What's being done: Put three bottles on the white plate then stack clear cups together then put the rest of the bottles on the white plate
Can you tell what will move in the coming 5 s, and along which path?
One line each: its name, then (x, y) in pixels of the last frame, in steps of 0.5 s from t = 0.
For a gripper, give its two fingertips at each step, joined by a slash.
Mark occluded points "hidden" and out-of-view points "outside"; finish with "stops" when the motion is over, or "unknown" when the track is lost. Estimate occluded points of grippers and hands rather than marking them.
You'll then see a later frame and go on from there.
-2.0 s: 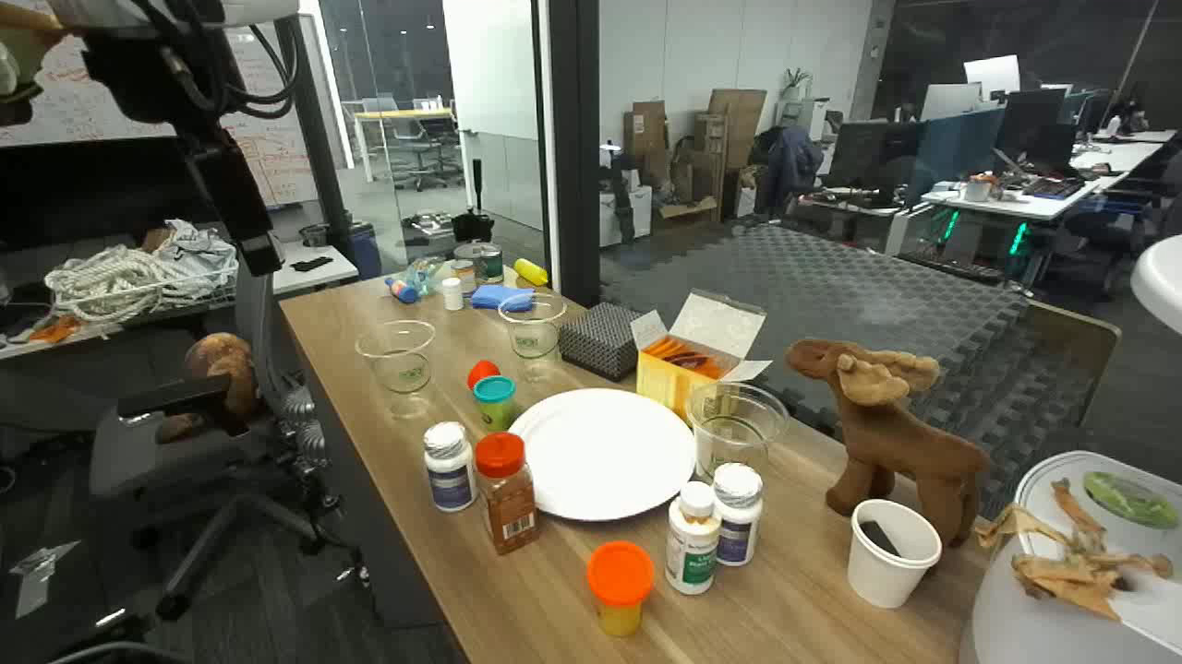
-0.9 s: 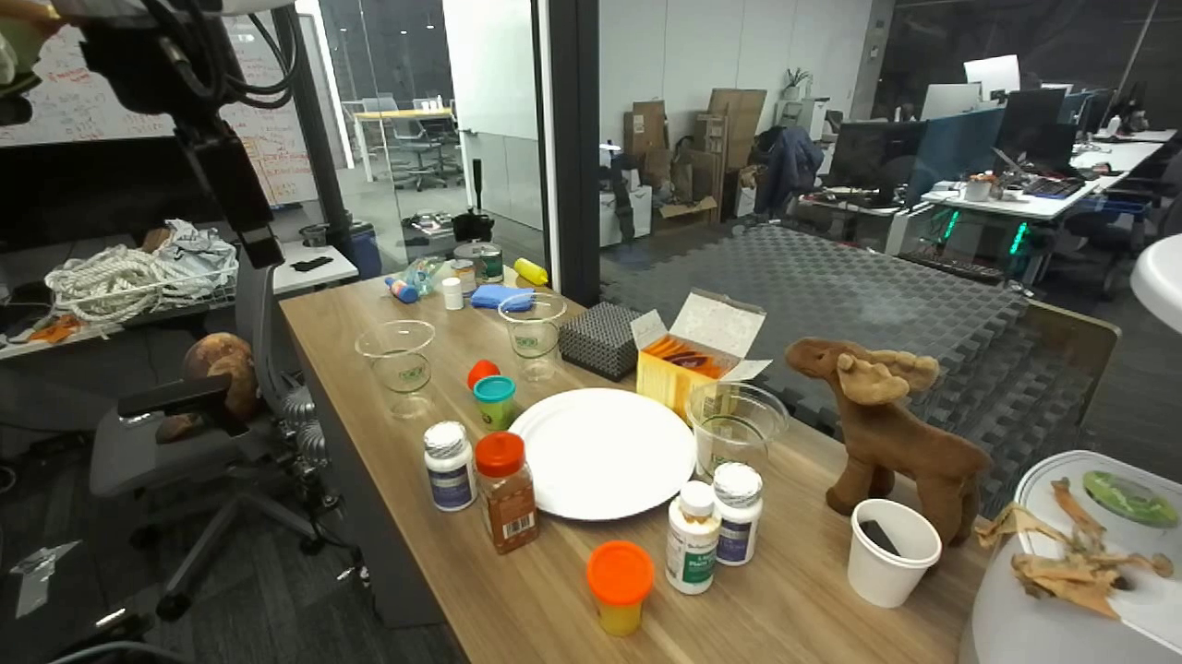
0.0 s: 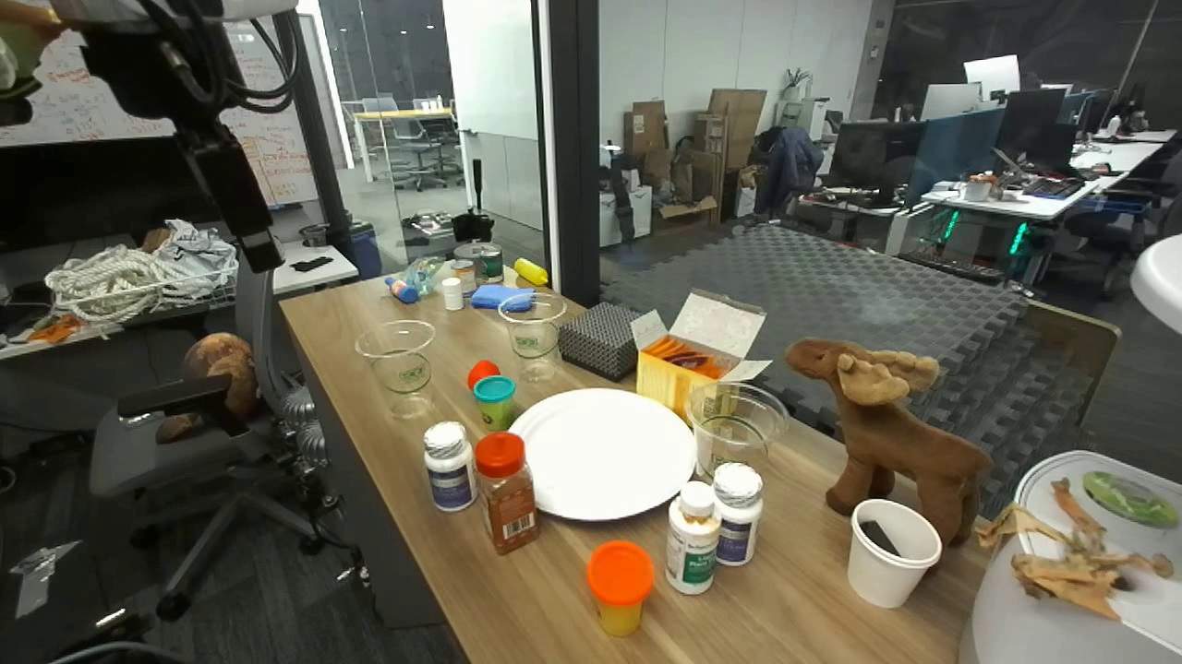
spice bottle with red cap: (506, 492) (506, 492) (506, 492) (506, 492) (506, 492) (506, 492) (511, 486) (520, 443) (543, 419) (565, 394) (604, 371)
white paper plate: (600, 454) (600, 454) (600, 454) (600, 454) (600, 454) (600, 454) (603, 449) (608, 430) (607, 436) stops
gripper: (270, 266)/(245, 226) (293, 334)/(277, 284) (326, 423)/(312, 359) (413, 461)/(388, 397) (480, 484)/(450, 420) (505, 486)/(483, 444) (510, 482)/(492, 451) (515, 417)/(496, 396) (486, 387)/(469, 374) (545, 365)/(524, 350) (609, 354)/(584, 337)

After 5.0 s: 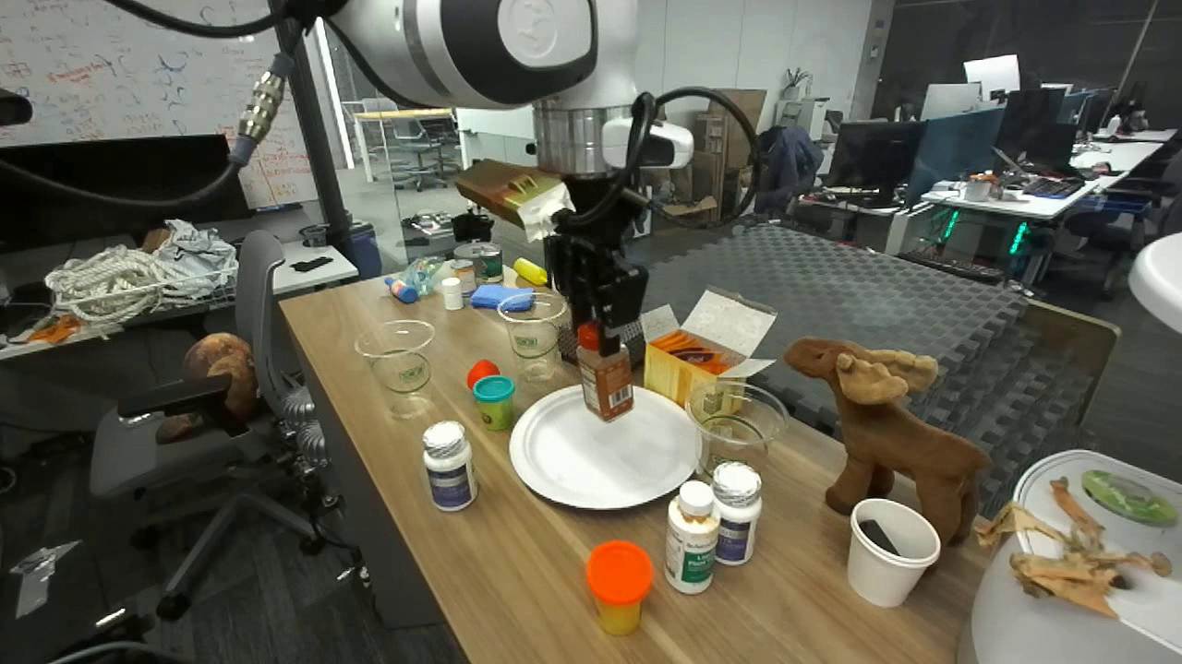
spice bottle with red cap: (604, 371) (626, 391) stops
white bottle with purple label: (449, 467) (449, 467) (449, 467) (449, 467) (449, 467) (449, 467) (449, 467) (449, 467) (452, 470) (457, 472) (468, 438)
gripper: (609, 354)/(584, 337) (635, 378)/(612, 357) (649, 388)/(618, 359) (620, 345)/(580, 310) (504, 351)/(482, 316) (418, 437)/(413, 386) (414, 471)/(405, 406) (416, 484)/(401, 417) (441, 488)/(419, 429) (455, 477)/(442, 449) (460, 436)/(448, 413)

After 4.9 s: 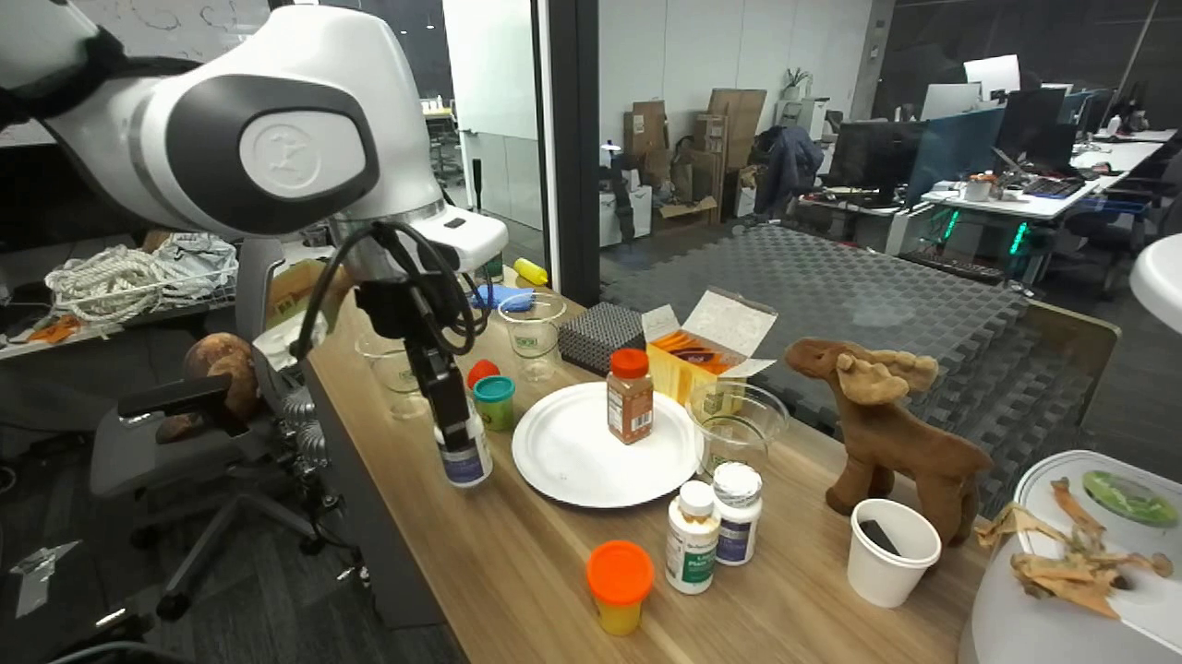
white bottle with purple label: (462, 446) (510, 384) (570, 388) (613, 403) (636, 425) (642, 435) stops
gripper: (459, 444)/(447, 420) (503, 377)/(490, 355) (584, 389)/(569, 362) (617, 408)/(602, 377) (641, 432)/(626, 402) (649, 443)/(633, 413) (657, 439)/(629, 388) (654, 382)/(623, 333) (639, 370)/(607, 319) (647, 423)/(610, 363) (659, 489)/(604, 415)

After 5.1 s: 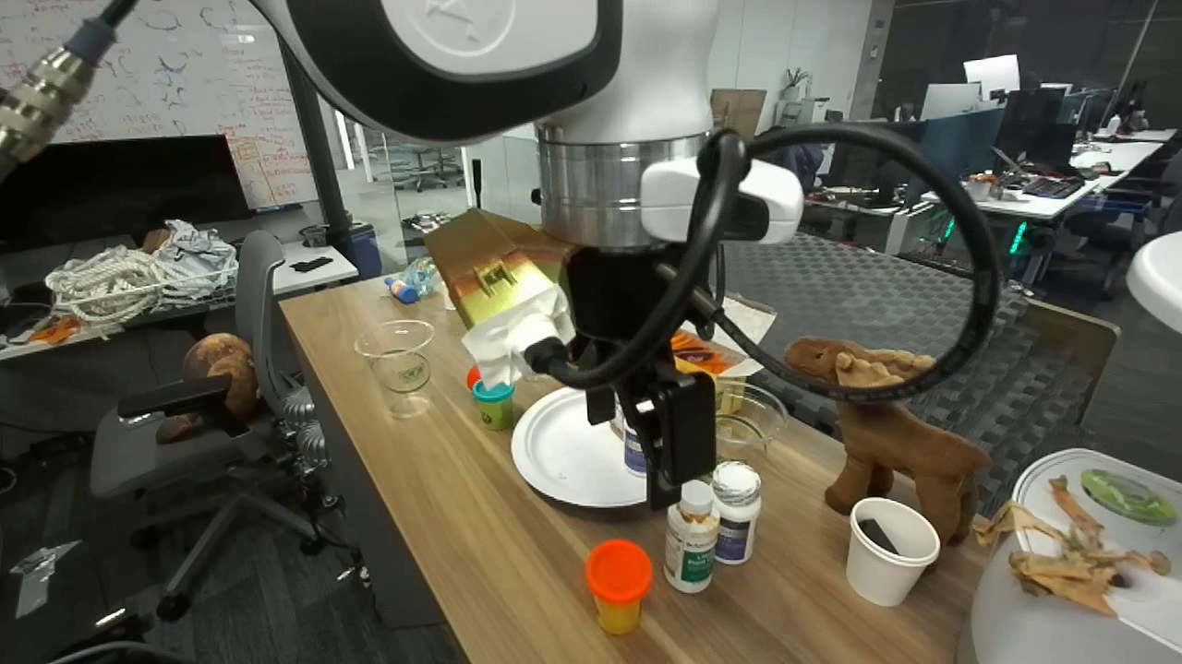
white bottle with green label: (691, 539) (691, 539) (691, 539) (691, 539) (694, 541) (658, 498) (587, 419) (568, 404) (588, 406) (593, 388) (595, 393)
gripper: (663, 502)/(604, 426) (673, 533)/(605, 450) (700, 544)/(629, 463) (712, 540)/(661, 484) (702, 532)/(678, 507) (678, 502)/(656, 480) (573, 388)/(557, 376) (567, 389)/(553, 378) (591, 386)/(578, 374) (594, 371)/(581, 359) (598, 381)/(583, 367)

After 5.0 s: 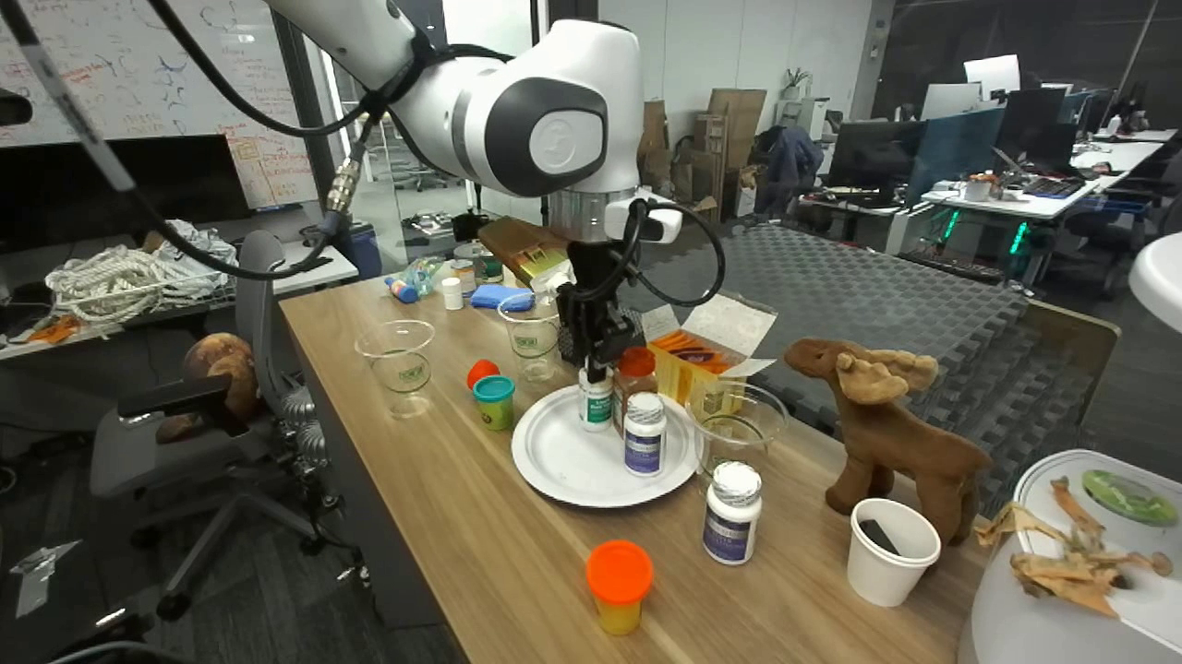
clear plastic cup: (401, 367) (401, 367) (401, 367) (401, 367) (401, 367) (401, 367) (401, 368) (401, 370) (410, 340) (427, 283) (472, 235)
gripper: (598, 381)/(583, 367) (588, 361)/(554, 331) (538, 304)/(506, 281) (453, 302)/(427, 279) (395, 363)/(374, 330) (414, 381)/(390, 343) (412, 388)/(390, 355) (418, 378)/(410, 367) (414, 361)/(411, 357) (423, 293)/(421, 291) (482, 218)/(480, 216)

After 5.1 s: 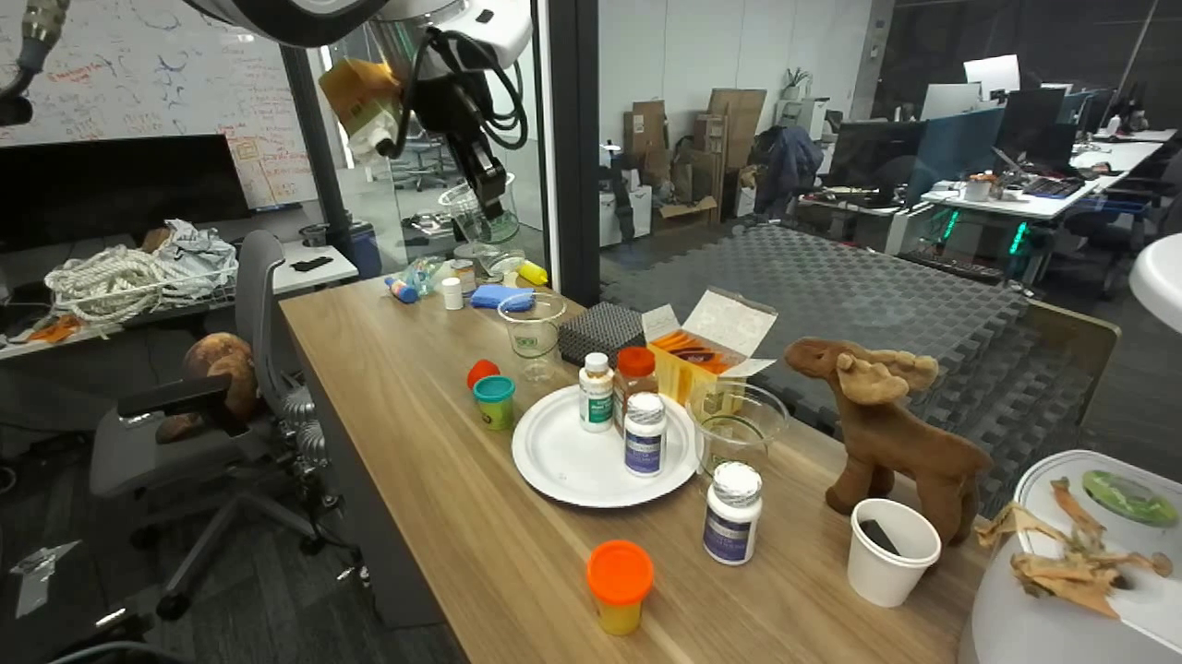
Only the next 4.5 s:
clear plastic cup: (488, 223) (507, 254) (518, 277) (525, 309) (529, 330) stops
gripper: (496, 216)/(494, 213) (517, 245)/(515, 242) (525, 274)/(523, 271) (528, 289)/(523, 278) (531, 302)/(512, 266) (535, 327)/(512, 288) (545, 345)/(521, 307) (557, 348)/(535, 314) (554, 342)/(545, 329) (543, 329)/(541, 326)

